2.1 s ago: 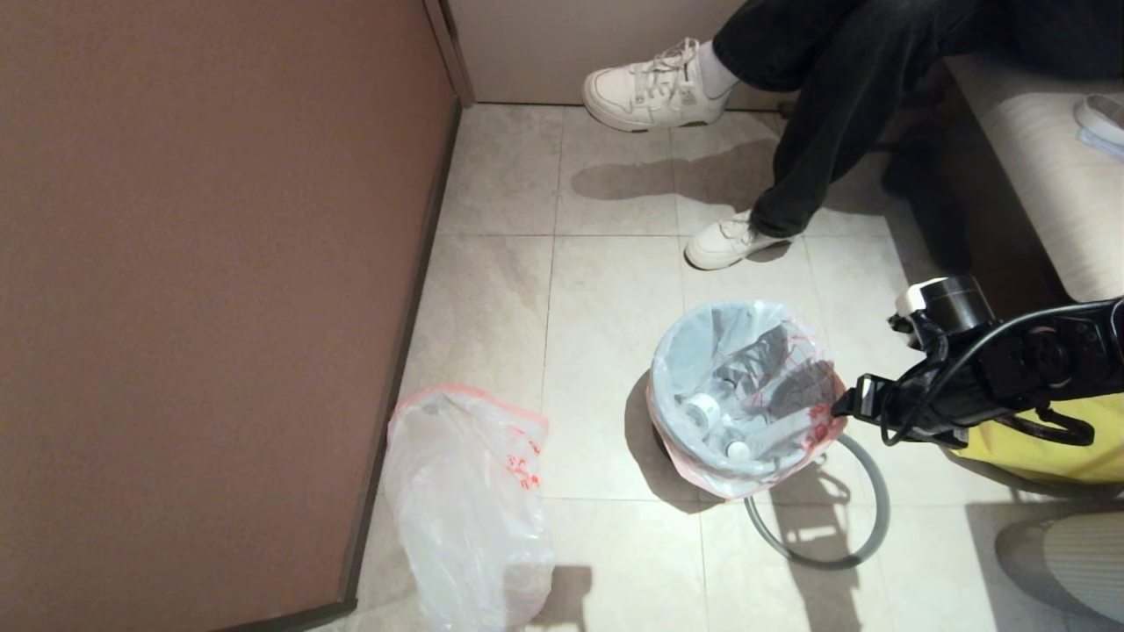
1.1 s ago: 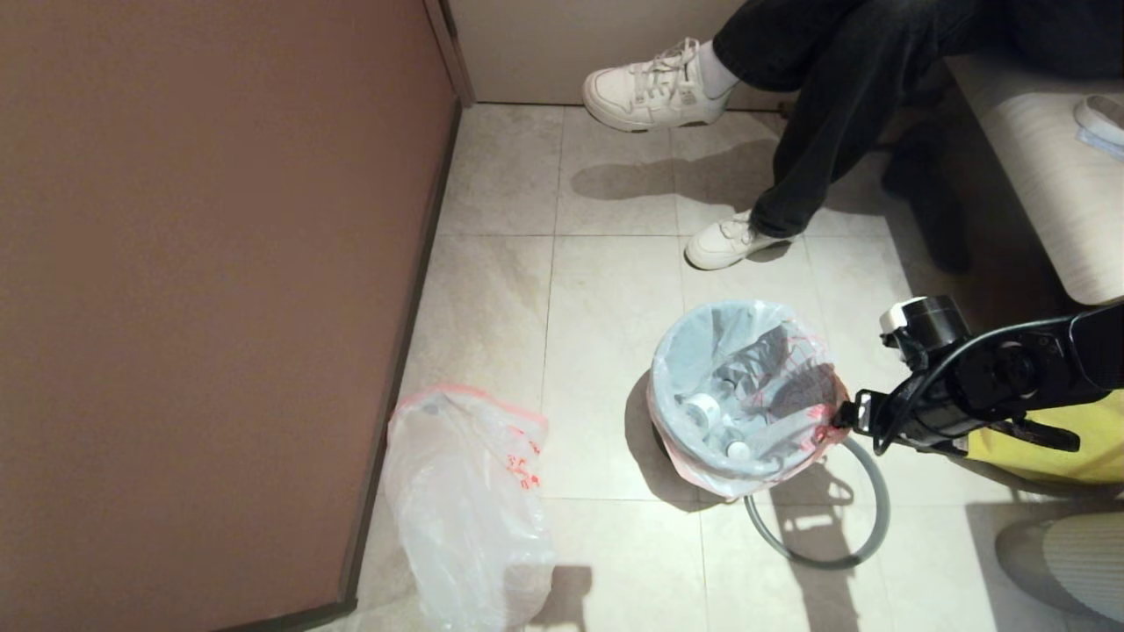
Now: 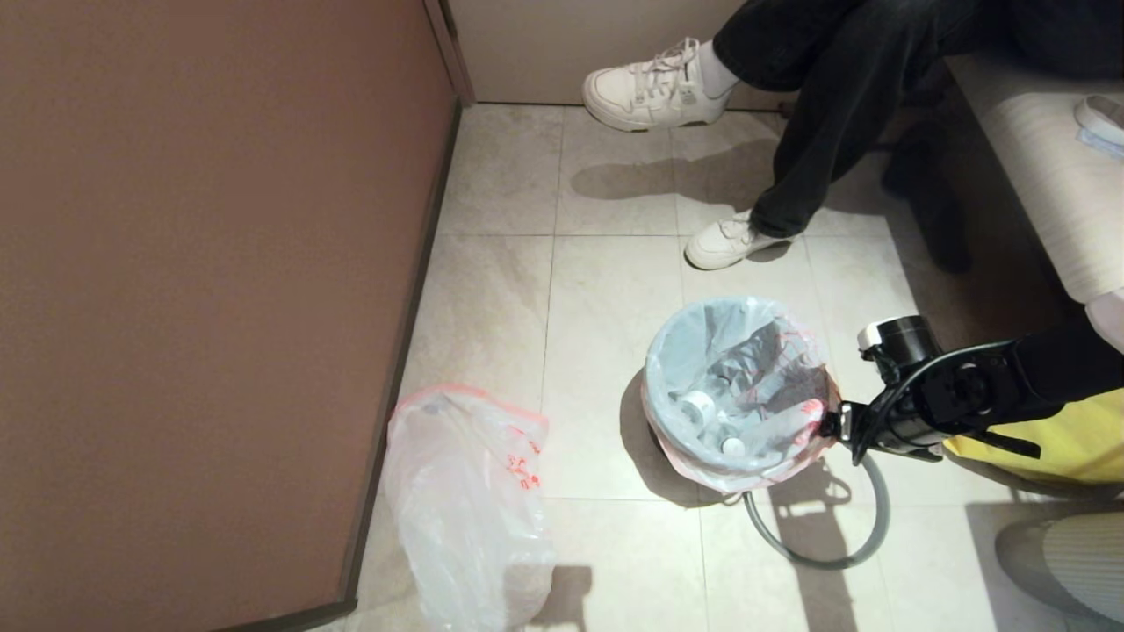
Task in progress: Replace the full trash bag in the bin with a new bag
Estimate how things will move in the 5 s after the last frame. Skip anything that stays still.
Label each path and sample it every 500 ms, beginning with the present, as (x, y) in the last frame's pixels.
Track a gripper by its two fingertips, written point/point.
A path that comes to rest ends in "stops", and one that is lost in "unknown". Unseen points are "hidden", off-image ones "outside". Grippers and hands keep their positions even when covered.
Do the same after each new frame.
filled plastic trash bag: (739, 393) (744, 388) (747, 388) (758, 394) (769, 401) (771, 404) (764, 414) (747, 417) (748, 400) (767, 372) (815, 312)
black trash bin: (736, 393) (736, 392) (737, 391) (749, 397) (762, 403) (765, 408) (764, 418) stops
gray bin rim ring: (815, 499) (815, 499) (815, 499) (823, 503) (832, 509) (835, 511) stops
robot's right gripper: (826, 430)/(905, 445) (862, 432)/(948, 435) (873, 432)/(962, 425) (902, 430)/(940, 427) (925, 408)/(927, 408) (894, 393)/(896, 393) (825, 398)/(827, 399) (786, 365)/(787, 366) (797, 328)/(797, 329) (836, 272)/(836, 274) (946, 153)/(946, 155)

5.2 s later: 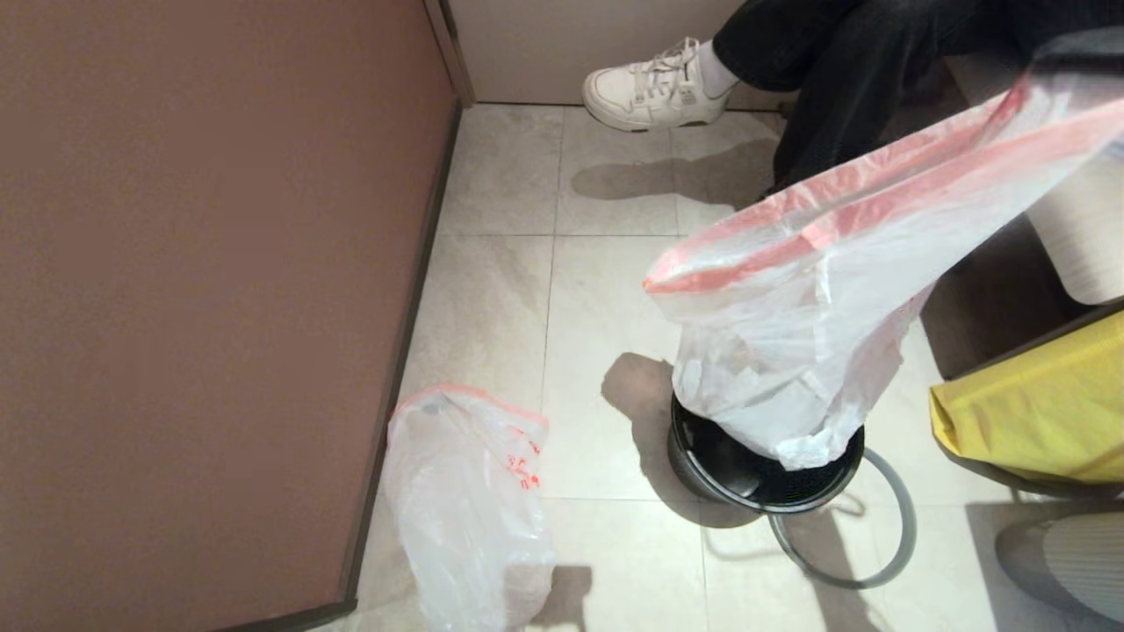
filled plastic trash bag: (834, 288) (925, 245) (1007, 302) (1016, 355) (990, 393) (985, 418) (974, 435) (955, 443) (937, 443) (926, 443) (924, 444)
robot's right gripper: (1042, 50)/(1041, 54) outside outside outside outside outside (1120, 414)/(1121, 415) (1047, 439)/(1049, 440) (988, 419)/(1012, 427) (1027, 466)/(1100, 482) (1104, 543)/outside

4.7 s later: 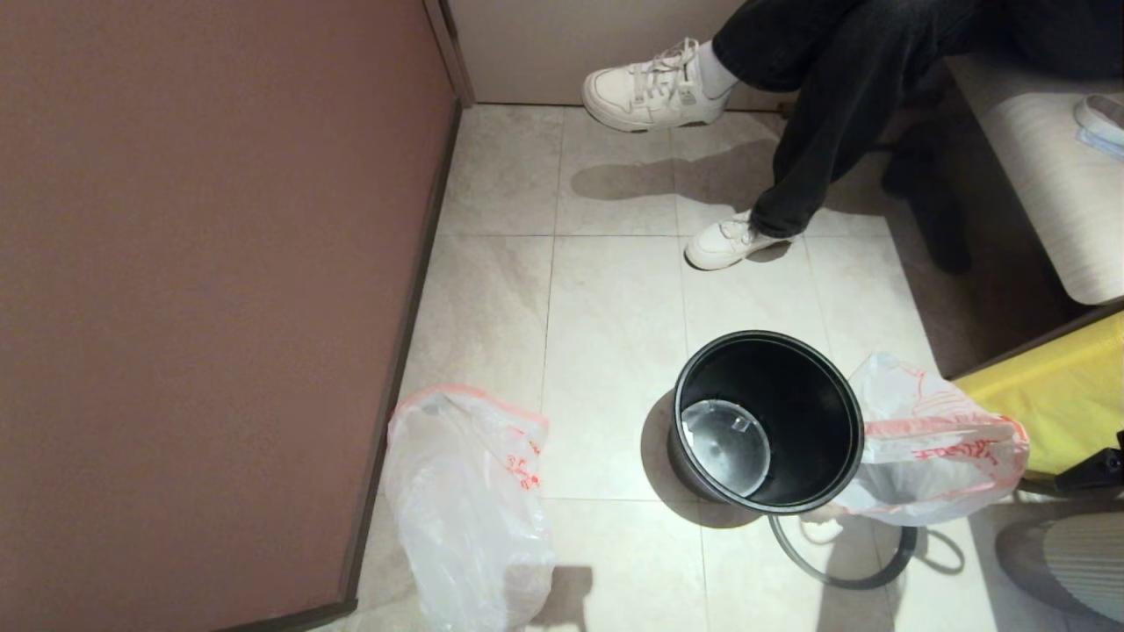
black trash bin: (766, 423) (766, 423) (766, 423) (766, 423) (766, 423) (766, 423) (766, 423) (754, 424) (726, 426) (692, 428) (690, 428)
robot's right gripper: (1063, 489)/outside outside (1109, 573)/(1111, 573) (888, 486)/(890, 486) (735, 446)/(736, 446) (696, 408)/(698, 408) (704, 386)/(705, 386) (696, 415)/(697, 414) (649, 428)/(650, 428) (610, 438)/(611, 438) (590, 444)/(592, 444)

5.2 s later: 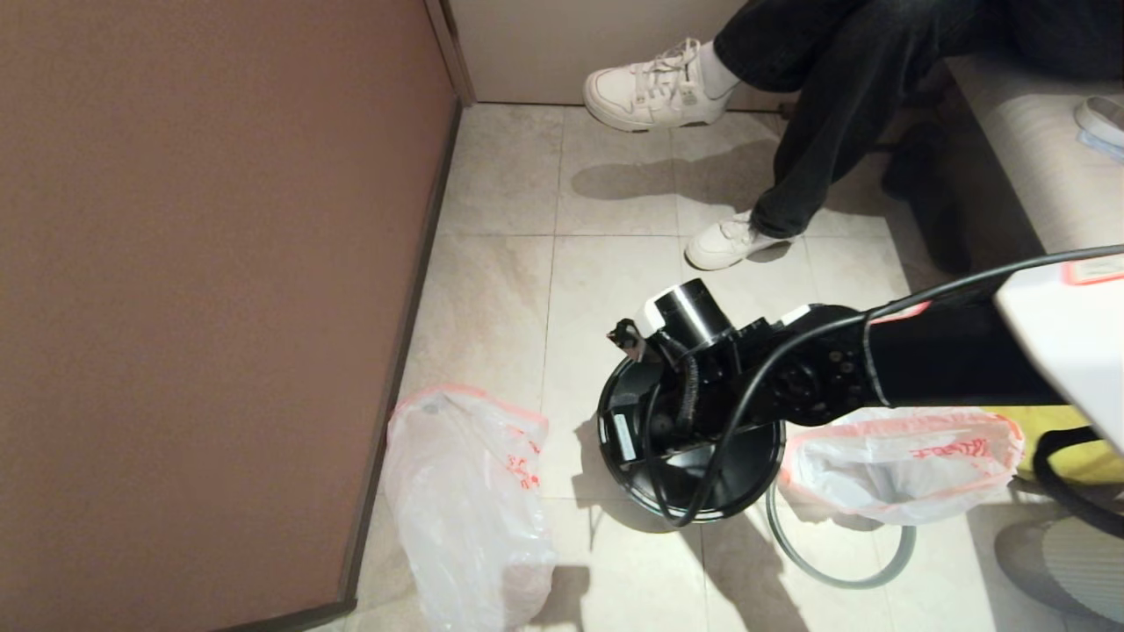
robot's left gripper: outside outside outside (133, 581)/(136, 582) (373, 512)/(374, 513) (534, 473)/(535, 474) (460, 512)/(480, 522) (457, 562)/(505, 594) (489, 559)/(544, 597) (501, 540)/(557, 575) (511, 556)/(522, 562)
robot's right gripper: (617, 442)/(619, 441) (823, 494)/(824, 494) (1094, 596)/(1096, 597) outside outside outside outside outside outside outside outside

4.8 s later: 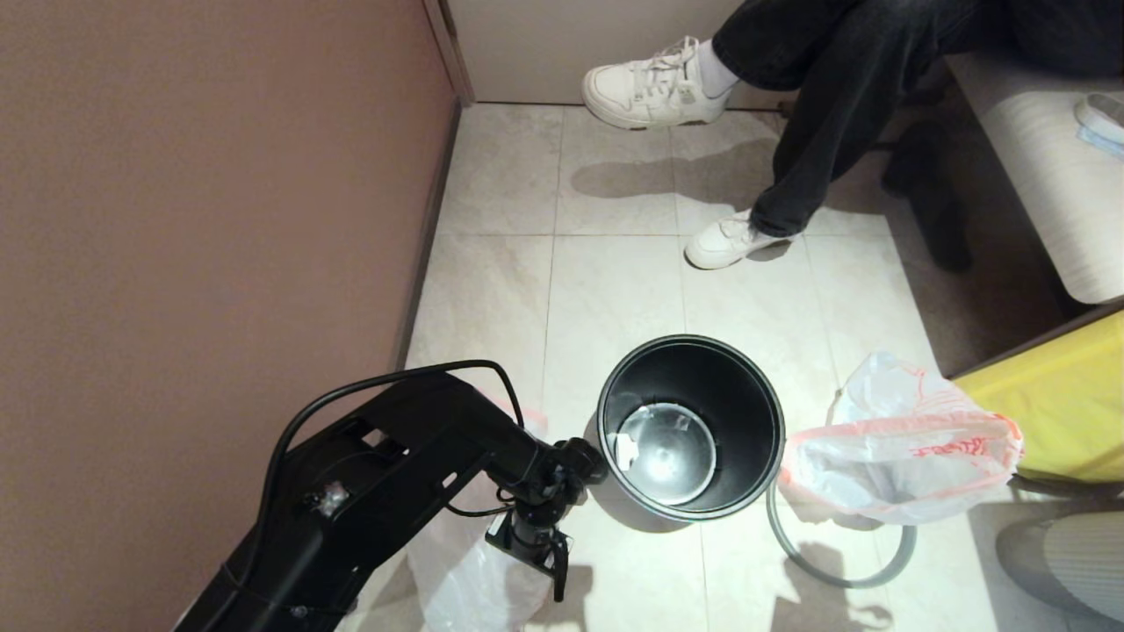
robot's left gripper: (505, 545)/(540, 565) (513, 560)/(514, 561) (505, 560)/(514, 564) (508, 521)/(549, 541) (491, 535)/(537, 570) (490, 533)/(542, 575) (490, 529)/(539, 578) (496, 538)/(541, 589) (482, 535)/(520, 576) (492, 560)/(493, 561) (491, 541)/(492, 542)

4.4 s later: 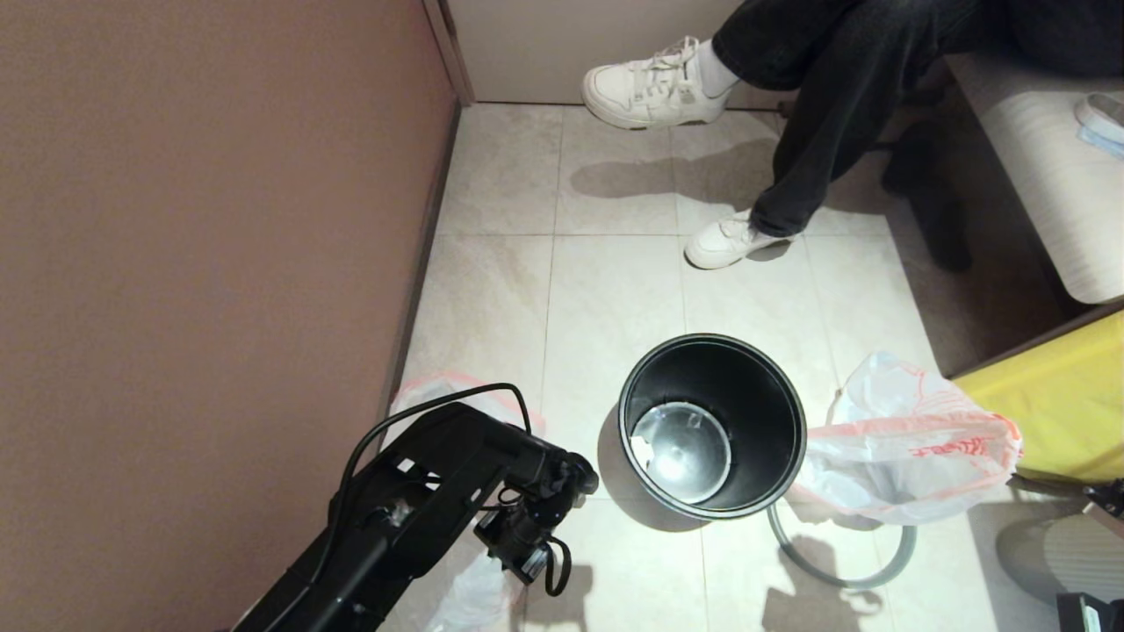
empty plastic bag with red print: (467, 504) (475, 514) (482, 524) (491, 526) (499, 488) (470, 390) (510, 252) (549, 197) (564, 190) (537, 190) (483, 168)
robot's left gripper: (490, 555)/(499, 563) (491, 548)/(492, 549) (490, 508)/(491, 509) (466, 437)/(468, 438) (439, 337)/(441, 337) (503, 192)/(505, 192) (531, 56)/(533, 57) outside outside outside outside
robot's right gripper: outside outside outside outside (1035, 568)/(1037, 569) (949, 426)/(950, 428) (931, 421)/(932, 422) (897, 331)/(898, 333) (830, 148)/(838, 214) (804, 139)/(821, 232) (824, 193)/(835, 291)

